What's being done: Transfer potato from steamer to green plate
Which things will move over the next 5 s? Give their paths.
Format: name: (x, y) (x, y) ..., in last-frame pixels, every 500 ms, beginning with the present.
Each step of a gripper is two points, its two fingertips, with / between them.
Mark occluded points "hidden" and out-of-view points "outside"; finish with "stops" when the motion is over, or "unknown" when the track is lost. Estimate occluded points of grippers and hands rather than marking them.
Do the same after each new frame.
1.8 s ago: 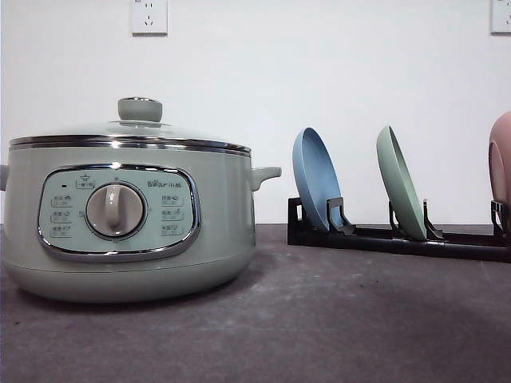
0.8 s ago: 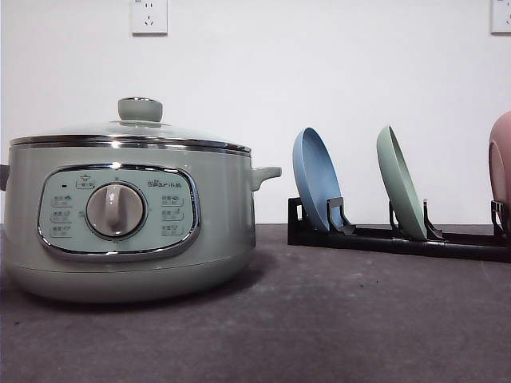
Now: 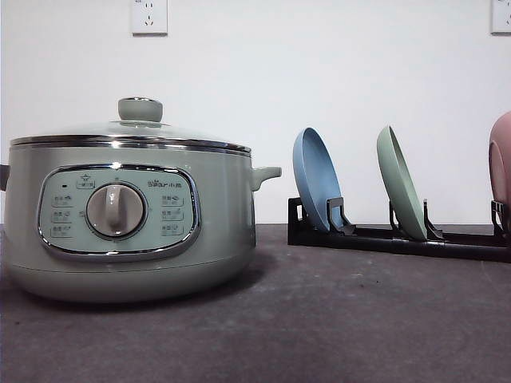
green plate: (402, 183) (402, 183) (402, 183) (402, 183) (402, 183) (402, 183) (400, 179) (390, 128) (399, 65) (419, 66) (409, 146)
right gripper: outside outside outside outside (363, 116)/(406, 136) (371, 138)/(396, 144) (373, 135)/(389, 132) (364, 81)/(380, 76) (356, 29)/(374, 23) outside (368, 140)/(374, 129)

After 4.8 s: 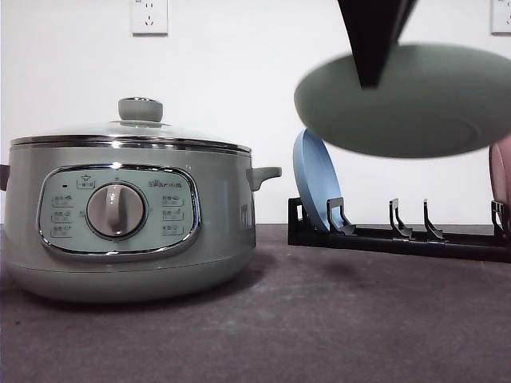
green plate: (410, 100) (406, 214) (394, 295) (381, 312) stops
right gripper: (369, 86)/(375, 78) (366, 221)/(372, 206) (344, 315)/(353, 294) (308, 324)/(332, 292) (300, 306)/(339, 266) outside outside outside outside outside outside

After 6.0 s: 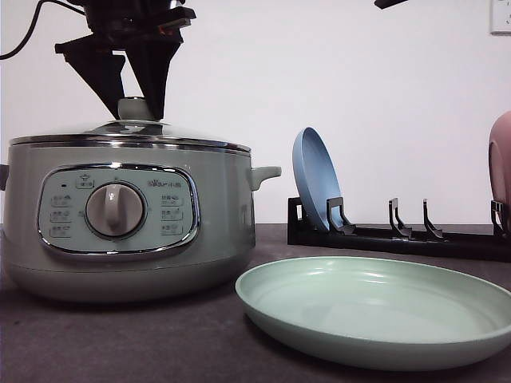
glass steamer lid with knob: (131, 131) (129, 126) (93, 94) (58, 77) (33, 74) (9, 72) (4, 72) stops
left gripper: (121, 120)/(159, 119) (118, 116)/(157, 114) (81, 77)/(119, 76) outside outside outside outside outside outside outside outside
right gripper: (351, 0)/(378, 6) (351, 0)/(378, 6) (350, 0)/(377, 5) (300, 6)/(333, 20) (232, 15)/(275, 41) (164, 23)/(217, 61) (109, 101)/(175, 125) (93, 150)/(162, 166) (89, 182)/(158, 191) (100, 199)/(148, 201) (119, 94)/(169, 93)

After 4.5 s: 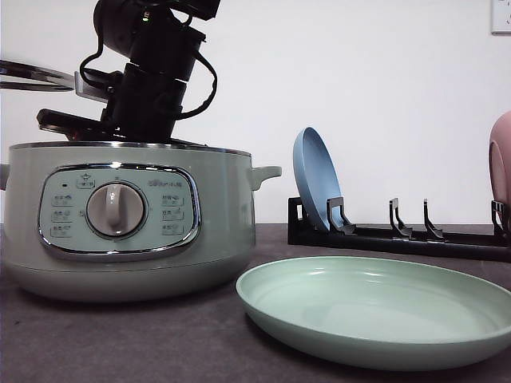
glass steamer lid with knob: (4, 70) (5, 69) (6, 66) (8, 63) (11, 60) (24, 55) (54, 48) (97, 68) (120, 98) (130, 122) (131, 125)
orange-brown potato: hidden (148, 92) (231, 97) (319, 103) (382, 138) (375, 252) (374, 285) stops
left gripper: outside outside outside outside (0, 41)/(13, 37) (6, 38)/(39, 34) (34, 28)/(78, 25) (77, 44)/(122, 42) (104, 77)/(146, 75) (117, 104)/(157, 102) (119, 109)/(159, 108)
right gripper: (100, 199)/(148, 201) (119, 94)/(169, 93) (198, 101)/(251, 98) (282, 109)/(339, 104) (341, 144)/(401, 137) (334, 255)/(394, 243) (325, 279)/(398, 270) (326, 158)/(402, 166) (350, 58)/(421, 76) (379, 22)/(452, 41) (379, 22)/(452, 41)

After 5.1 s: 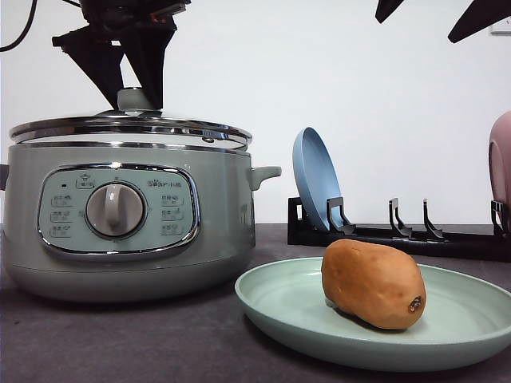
left gripper: (119, 110)/(159, 109) (121, 117)/(160, 115) (119, 120)/(157, 118) (109, 85)/(158, 77) (100, 53)/(158, 39) outside outside outside outside outside outside
right gripper: (379, 22)/(452, 41) (379, 22)/(452, 41) (379, 22)/(451, 41) (376, 20)/(447, 42) (377, 12)/(442, 52) (388, 1)/(440, 72) (387, 4)/(433, 62) (375, 0)/(413, 39) stops

